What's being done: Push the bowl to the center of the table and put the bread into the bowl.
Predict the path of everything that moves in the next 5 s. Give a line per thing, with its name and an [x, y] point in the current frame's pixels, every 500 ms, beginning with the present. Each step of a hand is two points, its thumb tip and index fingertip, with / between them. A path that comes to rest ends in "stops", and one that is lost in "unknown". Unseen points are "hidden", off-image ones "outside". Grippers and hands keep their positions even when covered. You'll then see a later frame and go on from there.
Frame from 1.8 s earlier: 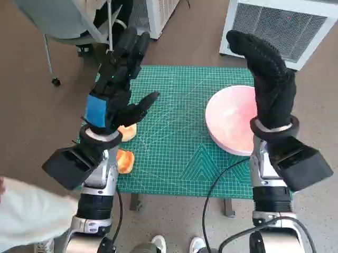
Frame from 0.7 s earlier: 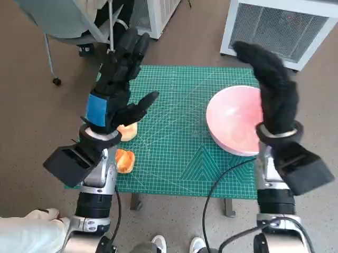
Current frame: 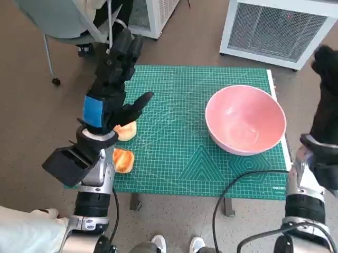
pink bowl: [246, 120] [246, 120] [244, 120] [232, 118] [217, 120] [206, 121] [203, 121] [199, 121] stops
left robot hand: [153, 93]/[140, 36] [152, 92]/[138, 36] [150, 92]/[136, 35] [145, 92]/[131, 35] [143, 94]/[130, 38] [139, 99]/[126, 43] [129, 108]/[119, 55] [120, 117]/[112, 66] [103, 131]/[106, 85] [99, 153]/[114, 114] [104, 166]/[123, 131]
right robot hand: [337, 79]/[322, 47] [330, 90]/[310, 71] [321, 99]/[298, 89] [307, 95]/[284, 87] [292, 88]/[269, 82] [285, 79]/[261, 72] [290, 67]/[263, 56] [294, 55]/[265, 41] [298, 64]/[250, 37] [295, 85]/[234, 44] [292, 93]/[230, 49]

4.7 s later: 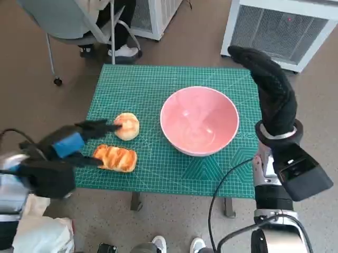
long ridged bread roll: [113, 160] [113, 160] [113, 160] [114, 161] [116, 162] [119, 164] [132, 143] [171, 102] [202, 95] [199, 108] [198, 131]
left robot hand: [102, 163]/[121, 126] [105, 168]/[124, 134] [107, 173]/[128, 142] [110, 176]/[131, 147] [113, 176]/[134, 150] [116, 177]/[136, 154] [127, 157]/[151, 129] [166, 118]/[191, 86] [196, 110]/[221, 82] [191, 120]/[215, 96] [185, 122]/[218, 92]
right robot hand: [292, 93]/[230, 49] [293, 92]/[230, 49] [293, 92]/[231, 49] [294, 91]/[231, 50] [295, 91]/[232, 50] [295, 91]/[233, 50] [294, 91]/[232, 52] [294, 93]/[231, 54] [297, 93]/[233, 53] [301, 95]/[237, 54] [300, 96]/[237, 53]

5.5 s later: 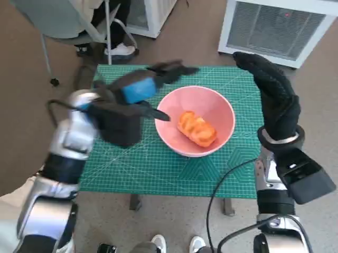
round bread bun: hidden [124, 127] [124, 127] [124, 127] [124, 127] [124, 127] [124, 128] [124, 129] [127, 118] [137, 89] [172, 87]
left robot hand: [170, 119]/[199, 70] [126, 115]/[145, 61] [110, 125]/[126, 77] [111, 132]/[128, 91] [115, 136]/[133, 100] [119, 138]/[135, 107] [123, 140]/[137, 115] [124, 141]/[137, 120] [126, 130]/[139, 108] [133, 103]/[149, 76] [170, 102]/[188, 74]

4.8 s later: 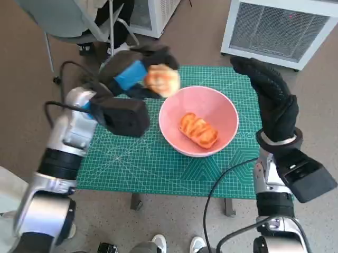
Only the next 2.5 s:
round bread bun: [162, 81] [187, 95] [195, 104] [204, 112] [212, 120] [212, 120]
left robot hand: [161, 96]/[177, 67] [185, 110]/[204, 84] [189, 118]/[213, 83] [188, 105]/[200, 57] [187, 92]/[186, 31] [175, 86]/[165, 22]
right robot hand: [295, 96]/[231, 59] [295, 97]/[232, 59] [299, 97]/[234, 57] [305, 91]/[239, 51] [310, 85]/[243, 45] [319, 72]/[247, 29]

